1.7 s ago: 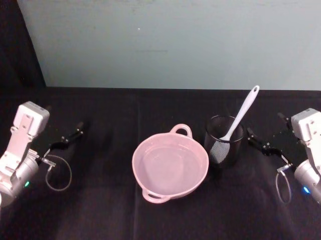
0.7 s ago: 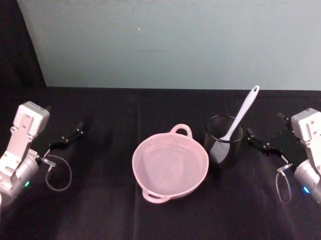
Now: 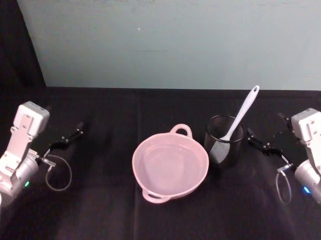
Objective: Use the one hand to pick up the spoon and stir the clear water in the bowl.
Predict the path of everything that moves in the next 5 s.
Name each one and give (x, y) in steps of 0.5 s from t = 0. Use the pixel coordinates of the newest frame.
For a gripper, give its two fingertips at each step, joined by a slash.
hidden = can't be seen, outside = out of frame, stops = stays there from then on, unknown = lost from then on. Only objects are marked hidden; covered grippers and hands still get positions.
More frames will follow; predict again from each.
white silicone spatula: (234, 126) (234, 126) (234, 126) (234, 126) (233, 126) (233, 126) (234, 122) (236, 114) (239, 98) stops
robot's right gripper: (250, 132)/(279, 117) (266, 132)/(296, 121) (262, 120)/(284, 120) (242, 107)/(256, 111) (235, 102)/(247, 106) (236, 100)/(243, 102) (245, 95)/(247, 95) (248, 83)/(251, 82) (244, 68)/(247, 65) stops

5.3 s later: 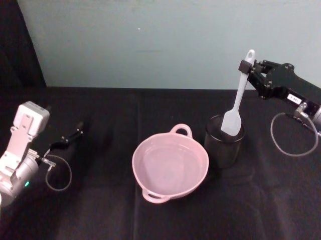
white silicone spatula: (239, 97) (217, 98) (183, 122) (172, 140) (164, 141) (165, 130) (174, 125) (167, 134) (159, 142) (170, 130) (185, 128)
robot's right gripper: (242, 67)/(245, 64) (218, 70)/(221, 67) (180, 97)/(183, 94) (169, 117)/(171, 114) (160, 121)/(163, 117) (160, 104)/(163, 101) (185, 98)/(188, 96) (175, 119)/(178, 116) (158, 122)/(160, 119) (168, 105)/(171, 103) (187, 102)/(190, 100)

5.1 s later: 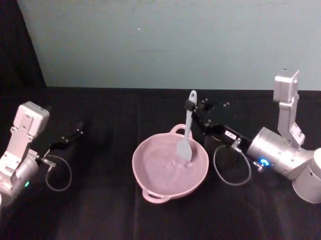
white silicone spatula: (188, 128) (171, 154) (158, 151) (177, 133) (188, 134) (171, 139) (154, 143) (180, 127) (179, 139) (159, 145) (170, 136)
robot's right gripper: (187, 105)/(190, 103) (167, 132)/(169, 128) (154, 127)/(156, 124) (175, 107)/(177, 104) (183, 113)/(185, 110) (159, 129)/(161, 125) (152, 119)/(155, 116) (179, 104)/(181, 101) (175, 118)/(177, 114) (152, 125)/(155, 122) (160, 111)/(163, 108)

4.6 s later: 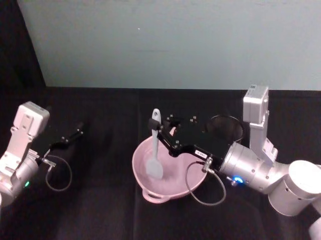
white silicone spatula: (155, 146) (174, 134) (184, 132) (172, 145) (160, 145) (171, 129) (180, 135) (162, 151) (156, 145) (165, 141) (177, 139)
robot's right gripper: (151, 123)/(154, 120) (167, 108)/(169, 105) (185, 107)/(187, 104) (165, 128)/(167, 125) (148, 126)/(150, 122) (167, 106)/(170, 103) (179, 110)/(182, 107) (155, 133)/(158, 129) (149, 120)/(152, 117) (176, 104)/(179, 102) (185, 107)/(188, 104)

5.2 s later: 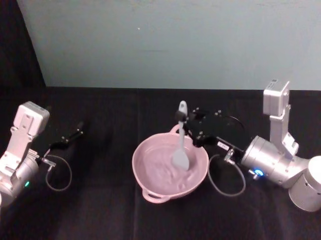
white silicone spatula: (182, 138) (173, 142) (165, 145) (186, 118) (210, 91) (229, 88) (228, 105) (228, 121) (230, 123) (233, 124) (233, 124)
robot's right gripper: (177, 116)/(180, 113) (155, 133)/(158, 129) (163, 119)/(166, 116) (187, 90)/(189, 87) (212, 61)/(215, 59) (231, 60)/(234, 58) (233, 79)/(235, 78) (235, 93)/(237, 92) (235, 97)/(241, 97) (234, 103)/(248, 101) (246, 112)/(269, 103)

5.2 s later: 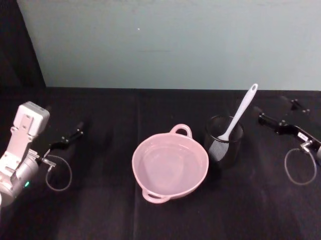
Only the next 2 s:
robot's right gripper: (256, 112)/(281, 100) (256, 120)/(283, 106) (255, 123)/(282, 109) stops

